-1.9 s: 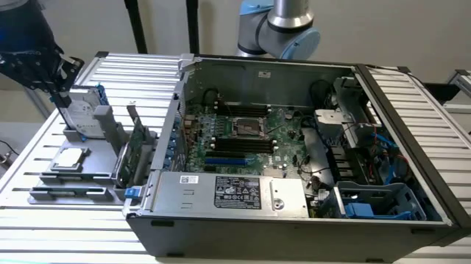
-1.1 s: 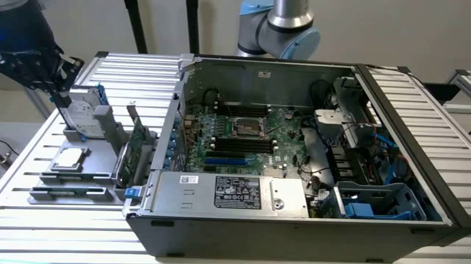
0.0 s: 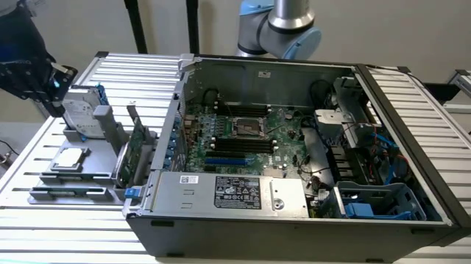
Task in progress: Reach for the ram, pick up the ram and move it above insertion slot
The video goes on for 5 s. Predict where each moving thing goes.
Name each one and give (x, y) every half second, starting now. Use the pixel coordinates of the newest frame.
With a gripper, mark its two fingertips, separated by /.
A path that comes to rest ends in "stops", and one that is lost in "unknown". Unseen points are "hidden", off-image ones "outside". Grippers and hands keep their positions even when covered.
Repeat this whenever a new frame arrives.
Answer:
gripper: (62, 112)/(62, 112) (56, 122)/(56, 122) (50, 131)/(49, 131) (43, 142)/(43, 142) (42, 143)/(42, 143) stops

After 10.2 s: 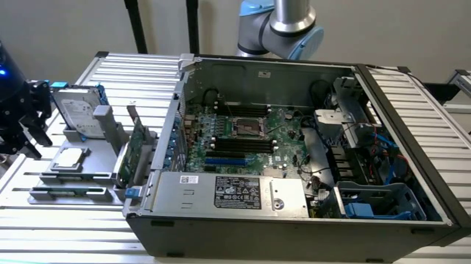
gripper: (46, 148)/(39, 156) (49, 147)/(38, 160) (52, 151)/(41, 164) (54, 154)/(44, 167) (56, 157)/(47, 170) (59, 160)/(49, 173) (61, 163)/(51, 176) (63, 166)/(54, 179) (65, 169)/(56, 182) (66, 171)/(58, 184) (68, 174)/(60, 186)

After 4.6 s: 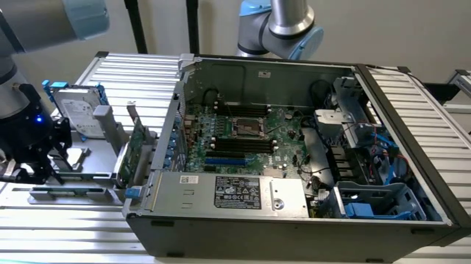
gripper: (67, 172)/(58, 184) (68, 174)/(60, 187) (69, 176)/(61, 188) (70, 177)/(62, 190) (71, 179)/(63, 192) (72, 181)/(64, 193) (72, 182)/(66, 195) (73, 184)/(67, 196) (75, 185)/(68, 198) stops

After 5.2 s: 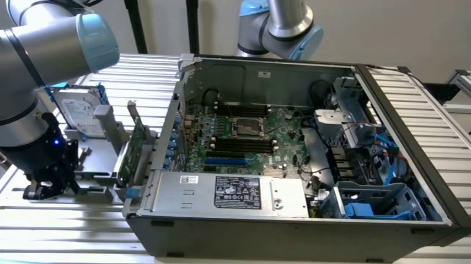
green RAM stick: (71, 191) (71, 191) (71, 191) (71, 190) (71, 190) (68, 186) (65, 181) (62, 175) (59, 170) (62, 163) (67, 156)
gripper: (74, 191)/(72, 196) (73, 193)/(73, 194) (73, 193)/(73, 194) (73, 192)/(72, 194) (72, 191)/(71, 192) (71, 188)/(70, 190) (68, 183)/(67, 185) (64, 177)/(63, 179) (62, 171)/(61, 173) (63, 165)/(62, 167) (69, 159)/(68, 160)

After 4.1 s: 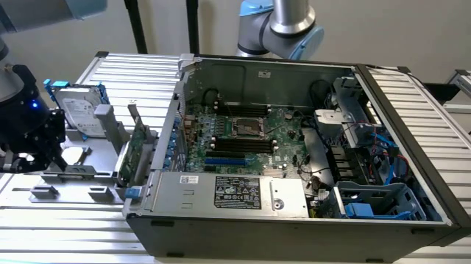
green RAM stick: (58, 169) (63, 162) (68, 154) (74, 147) (79, 140) (86, 131) (94, 122) (105, 117) (118, 115) (132, 114) (149, 114)
gripper: (62, 170)/(61, 172) (64, 164)/(63, 166) (70, 157)/(69, 159) (77, 149)/(76, 151) (83, 141)/(83, 143) (91, 132)/(90, 133) (101, 122)/(101, 124) (114, 117)/(114, 119) (129, 114)/(128, 116) (144, 114)/(144, 115) (159, 113)/(159, 115)

